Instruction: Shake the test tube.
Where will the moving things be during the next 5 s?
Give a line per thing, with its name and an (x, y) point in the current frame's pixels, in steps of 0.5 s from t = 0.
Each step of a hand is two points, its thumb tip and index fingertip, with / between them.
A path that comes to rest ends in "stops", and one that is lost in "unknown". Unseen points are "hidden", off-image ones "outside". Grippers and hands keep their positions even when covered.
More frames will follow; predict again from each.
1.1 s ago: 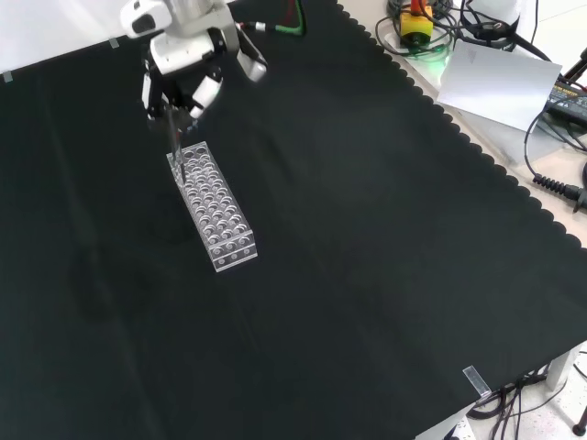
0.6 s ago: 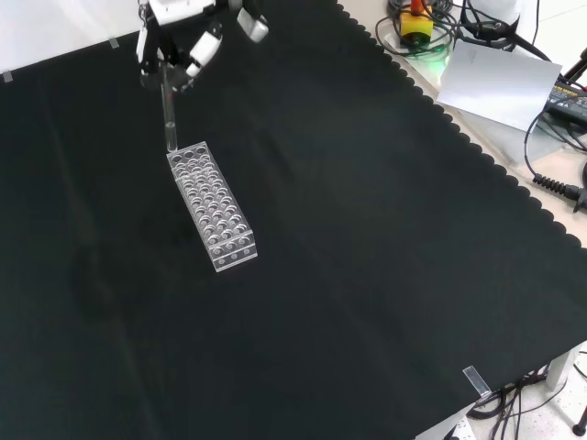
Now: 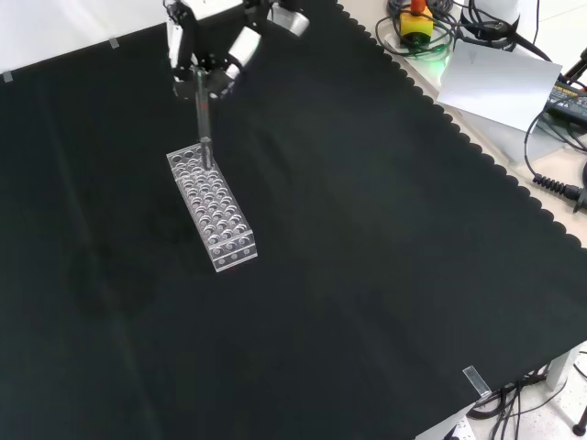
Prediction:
clear test tube: (204, 120) (201, 98) (185, 50) (179, 15) (186, 47) (200, 91) (214, 115) (189, 75) (177, 38) (183, 57) (190, 73)
white and black robot hand: (210, 90)/(190, 91) (208, 70)/(188, 70) (196, 44)/(176, 42) outside (195, 29)/(176, 27) (209, 67)/(188, 66) (222, 87)/(201, 91) (197, 52)/(177, 49) (183, 16)/(165, 12) (190, 35)/(171, 31) (197, 49)/(176, 47)

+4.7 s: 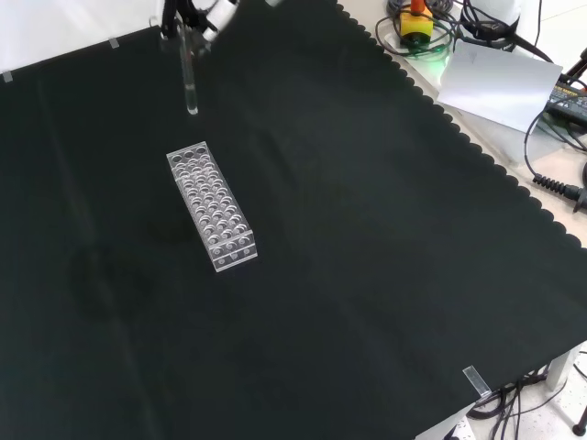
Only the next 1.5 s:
clear test tube: (187, 70) (191, 75) (194, 80) (196, 82)
white and black robot hand: (194, 46)/(174, 43) (198, 51)/(177, 49) (201, 56)/(181, 54) (203, 59)/(182, 58)

